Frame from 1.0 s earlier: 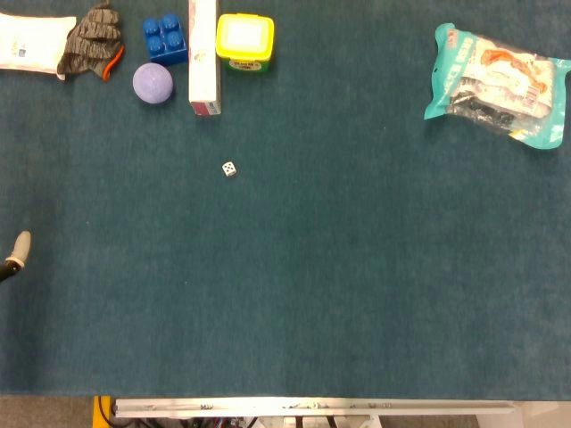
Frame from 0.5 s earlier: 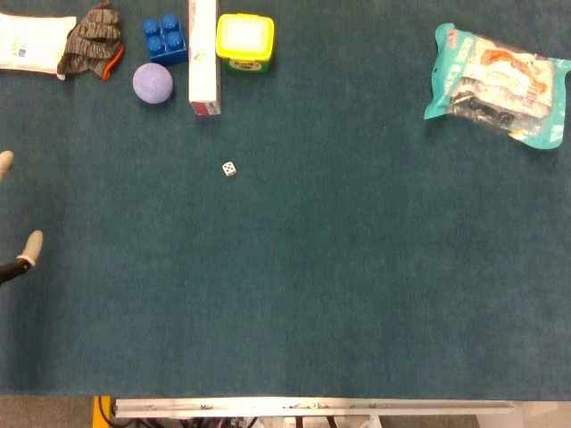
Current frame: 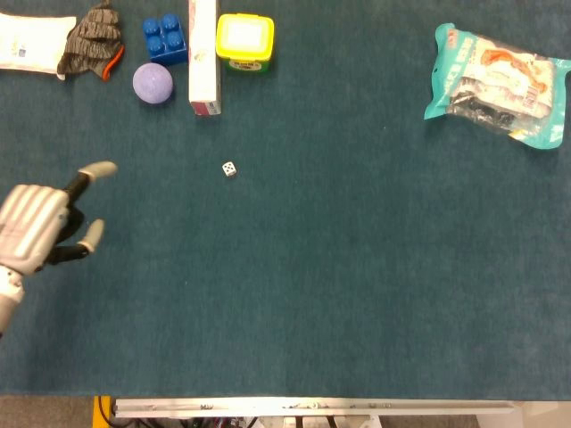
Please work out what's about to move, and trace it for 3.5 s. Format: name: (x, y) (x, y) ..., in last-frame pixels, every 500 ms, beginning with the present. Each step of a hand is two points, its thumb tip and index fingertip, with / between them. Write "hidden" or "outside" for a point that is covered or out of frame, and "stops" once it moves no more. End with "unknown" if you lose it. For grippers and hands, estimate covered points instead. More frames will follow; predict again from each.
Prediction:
small white die: (229, 169) (229, 169) (229, 169) (229, 169) (229, 169) (220, 172) stops
robot hand: (99, 222)/(114, 167) (159, 209)/(177, 176) (204, 195)/(223, 170) (227, 191)/(244, 164) (230, 189)/(244, 165) (213, 192)/(226, 170) (175, 181)/(180, 139) (87, 190)/(65, 129)

